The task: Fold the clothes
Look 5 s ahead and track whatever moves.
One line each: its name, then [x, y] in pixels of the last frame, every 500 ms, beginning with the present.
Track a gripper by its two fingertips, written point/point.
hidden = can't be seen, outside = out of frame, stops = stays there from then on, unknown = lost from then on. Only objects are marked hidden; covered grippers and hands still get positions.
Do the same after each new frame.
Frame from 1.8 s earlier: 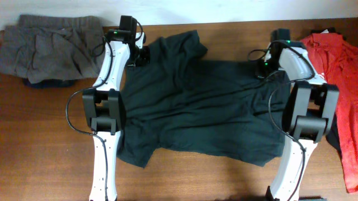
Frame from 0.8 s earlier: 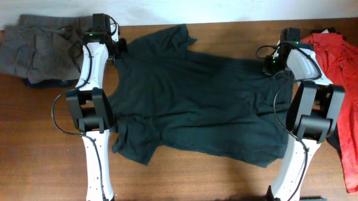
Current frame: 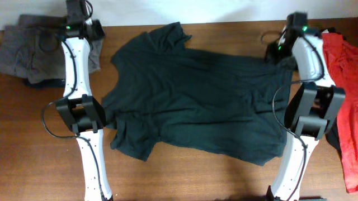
robot's left gripper: [93, 34]/[98, 32] [104, 41]/[129, 37] [108, 38]/[137, 38] [102, 43]/[134, 43] [128, 78]/[142, 77] [132, 82]/[132, 82] [134, 91]/[134, 91] [132, 92]/[132, 92] [117, 95]/[117, 95] [111, 93]/[111, 93] [117, 87]/[117, 87]
robot's right gripper: [267, 58]/[282, 63] [280, 36]/[304, 46] [241, 35]/[269, 40] [253, 91]/[286, 95] [255, 111]/[261, 112] [267, 109]/[268, 110] [266, 115]/[267, 115] [269, 118]/[269, 118] [274, 119]/[274, 119] [276, 121]/[276, 121] [276, 122]/[276, 122]

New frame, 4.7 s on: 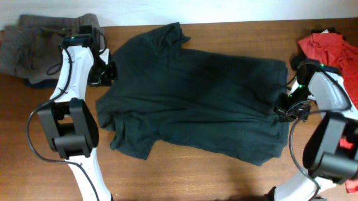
robot's left gripper: [111, 85]/[111, 85] [118, 95]/[118, 95] [122, 107]/[122, 107] [126, 105]/[126, 105] [119, 113]/[119, 113] [100, 120]/[100, 120] [95, 114]/[105, 112] [102, 133]/[123, 128] [113, 137]/[125, 134] [120, 139]/[120, 139] [112, 142]/[130, 137]
robot's right gripper: [280, 120]/[280, 120] [263, 125]/[263, 126] [248, 134]/[248, 134] [246, 147]/[246, 147] [246, 147]/[246, 147] [247, 147]/[247, 147] [244, 140]/[266, 148] [243, 131]/[268, 140] [243, 132]/[268, 140] [244, 135]/[270, 144] [255, 137]/[279, 151]

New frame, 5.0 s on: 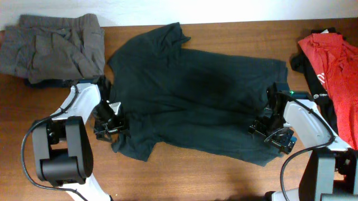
robot's left gripper: [112, 142]/[130, 137] [121, 140]/[121, 140] [123, 139]/[123, 139] [123, 139]/[123, 139] [123, 139]/[123, 139] [124, 138]/[124, 138] [125, 138]/[125, 138] [125, 138]/[125, 138] [125, 138]/[125, 138] [125, 138]/[125, 138] [124, 132]/[124, 132]
robot's right gripper: [255, 137]/[279, 151] [259, 138]/[282, 156] [262, 150]/[281, 174] [257, 147]/[270, 171] [259, 147]/[271, 171] [260, 143]/[271, 164] [261, 138]/[270, 156] [262, 142]/[269, 156] [249, 155]/[262, 175] [256, 163]/[259, 167] [262, 164]/[262, 164]

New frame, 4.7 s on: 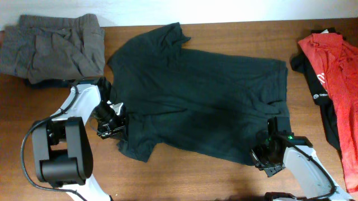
dark green t-shirt: [195, 99] [196, 94] [198, 90] [198, 88] stops
robot's left gripper: [126, 140]/[126, 140] [124, 124]/[124, 124] [123, 95]/[123, 95] [122, 80]/[122, 80] [121, 79]/[121, 79] [124, 86]/[124, 86] [114, 83]/[129, 79] [110, 73]/[128, 70] [112, 75]/[131, 72] [112, 75]/[131, 73] [117, 73]/[133, 71]
robot's right gripper: [256, 163]/[257, 163] [264, 153]/[264, 153] [269, 140]/[269, 141] [270, 127]/[270, 128] [269, 117]/[269, 117] [271, 110]/[271, 111] [266, 99]/[276, 109] [268, 76]/[293, 90] [249, 108]/[251, 109] [243, 110]/[246, 112] [249, 86]/[262, 93]

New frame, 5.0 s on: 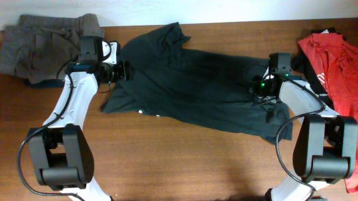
robot's left gripper: [117, 73]/[133, 71] [140, 9]/[167, 14] [155, 14]/[178, 21] [174, 36]/[194, 46] [171, 43]/[190, 53] [171, 30]/[191, 40] [168, 33]/[186, 42] [168, 34]/[186, 43] [169, 38]/[187, 46] [172, 39]/[185, 46] [176, 34]/[181, 36]
robot's right gripper: [249, 86]/[262, 93] [261, 63]/[287, 69] [258, 71]/[283, 78] [256, 78]/[281, 84] [256, 84]/[281, 90] [256, 83]/[281, 90] [256, 83]/[281, 89] [256, 83]/[281, 89] [256, 84]/[281, 91] [256, 84]/[281, 91] [256, 79]/[281, 86]

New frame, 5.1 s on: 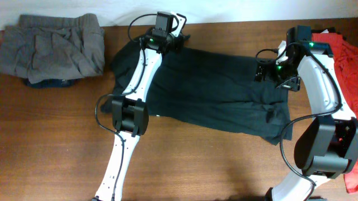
robot's left gripper: [176, 36]/[181, 38] [176, 35]/[192, 44] [177, 31]/[192, 40] [176, 38]/[189, 46] [181, 39]/[182, 40] [181, 37]/[181, 38] [177, 38]/[182, 39] [177, 41]/[181, 42] stops
robot's right gripper: [256, 79]/[281, 85] [256, 78]/[281, 85] [256, 82]/[281, 89] [256, 83]/[281, 90] [256, 83]/[281, 90] [256, 78]/[281, 84] [257, 61]/[281, 69] [288, 54]/[309, 65] [277, 58]/[297, 67] [275, 61]/[295, 70] [274, 63]/[286, 68]

